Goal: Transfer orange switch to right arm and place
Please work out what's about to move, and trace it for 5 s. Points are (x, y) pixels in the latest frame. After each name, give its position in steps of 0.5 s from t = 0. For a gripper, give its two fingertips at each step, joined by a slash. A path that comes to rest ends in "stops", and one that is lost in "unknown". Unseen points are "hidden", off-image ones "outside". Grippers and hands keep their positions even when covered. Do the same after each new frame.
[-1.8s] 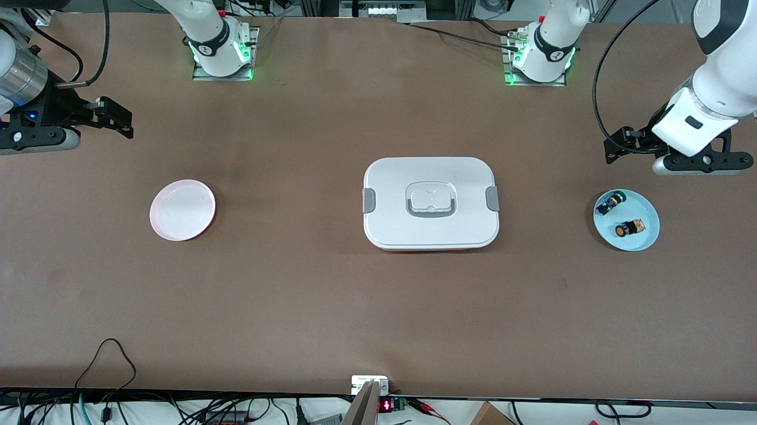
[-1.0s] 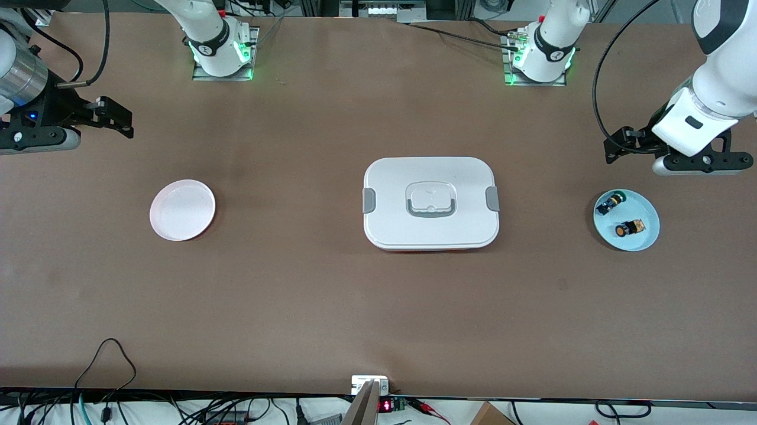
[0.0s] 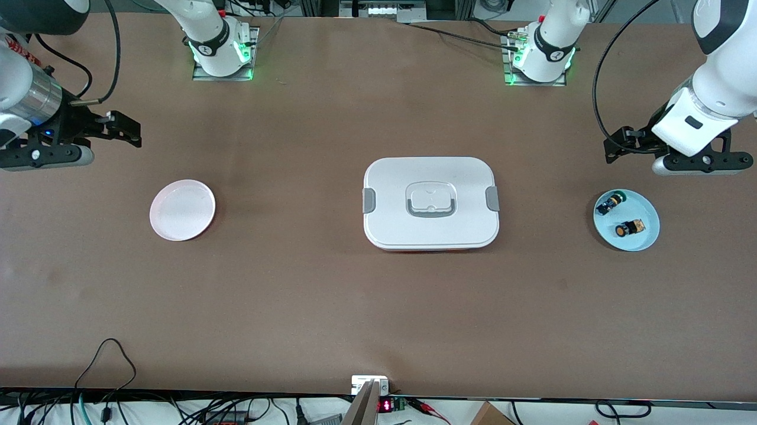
orange and black switch: (629, 228) (629, 228) (629, 228) (629, 228) (629, 228) (629, 228) (629, 228) (629, 228) (625, 220) (600, 210) (553, 204)
robot's left gripper: (608, 159)/(654, 159) (609, 156)/(654, 155) (622, 153)/(664, 148) (622, 181)/(658, 173) (630, 213)/(662, 207) (625, 231)/(656, 226) (614, 231)/(644, 227) (616, 233)/(638, 229) (617, 226)/(640, 223) (609, 207)/(630, 206) (544, 200)/(562, 211)
robot's right gripper: (91, 147)/(137, 144) (116, 163)/(160, 157) stops

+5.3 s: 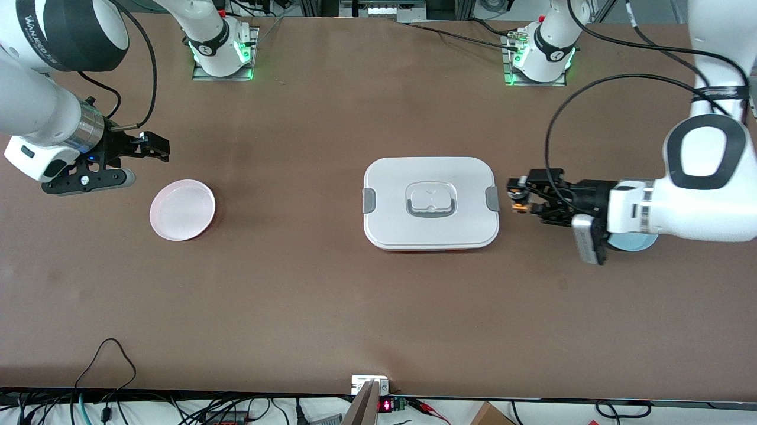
orange and black switch: (518, 196) (429, 191) (353, 186) (345, 185) (342, 184) (343, 185) (344, 185) (331, 185) (325, 180) (320, 177) (316, 174)
robot's left gripper: (507, 185)/(516, 205) (401, 180)/(407, 209) (339, 168)/(347, 199) (336, 168)/(345, 200) (333, 167)/(341, 199) (334, 168)/(342, 199) (334, 169)/(343, 201) (319, 168)/(330, 200) (314, 164)/(325, 195) (302, 154)/(313, 185) (302, 154)/(313, 186)
robot's right gripper: (120, 164)/(164, 158) (120, 164)/(164, 158) (159, 153)/(196, 144) (193, 138)/(218, 125) (239, 126)/(248, 125) (262, 143)/(257, 160) (279, 158)/(274, 181) (300, 161)/(294, 182) (308, 168)/(300, 190) (322, 170)/(315, 193) (323, 163)/(317, 186)

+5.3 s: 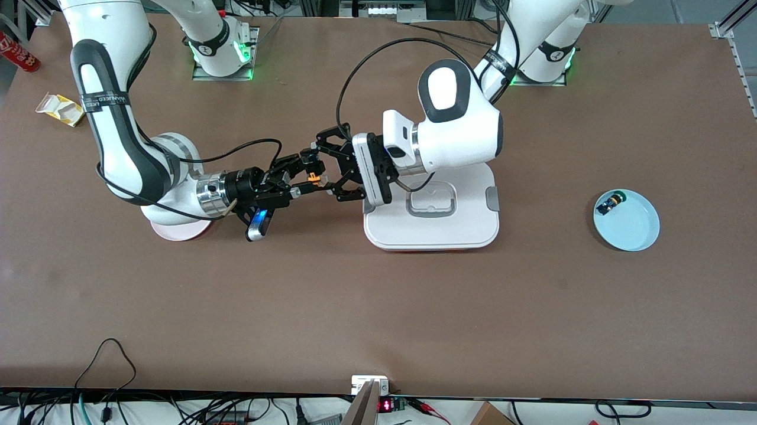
orange and black switch: (313, 172) (313, 172) (310, 169) (300, 172) (269, 161) (243, 160) (214, 173) (178, 198) (177, 201) stops
robot's left gripper: (302, 155)/(313, 186) (302, 155)/(313, 186) (299, 152)/(310, 184) (305, 150)/(320, 192) (333, 144)/(344, 189) (376, 125)/(390, 170) (481, 143)/(506, 177) (554, 170)/(597, 191) (597, 161)/(646, 165) (615, 154)/(663, 153) (615, 158)/(662, 157)
robot's right gripper: (321, 161)/(315, 184) (323, 159)/(320, 175) (319, 159)/(317, 169) (307, 163)/(304, 173) (276, 153)/(276, 159) (244, 151)/(251, 148) (204, 176)/(213, 165) (169, 208)/(176, 192) (166, 222)/(169, 206) (169, 222)/(171, 206) (171, 217)/(173, 203)

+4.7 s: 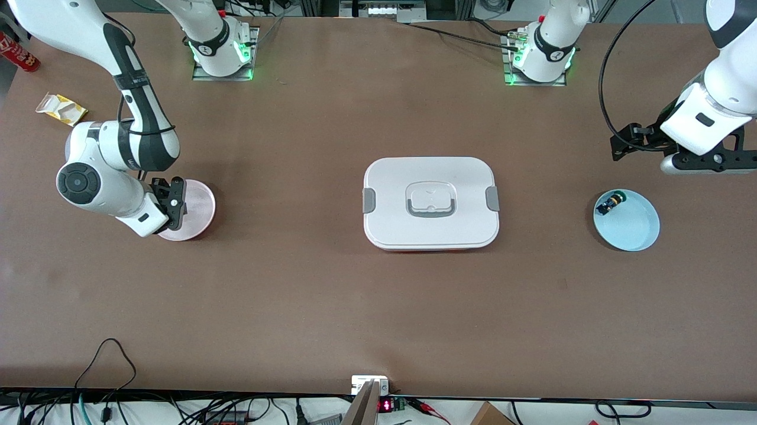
robot's right gripper: (169, 219)/(171, 204) (174, 218)/(177, 204) (176, 221)/(179, 207) (178, 218)/(181, 205) (171, 224)/(179, 201) (136, 231)/(153, 200) (140, 217)/(168, 191) (145, 173)/(182, 167) (101, 165)/(146, 161) (68, 162)/(114, 163) (74, 151)/(120, 151)

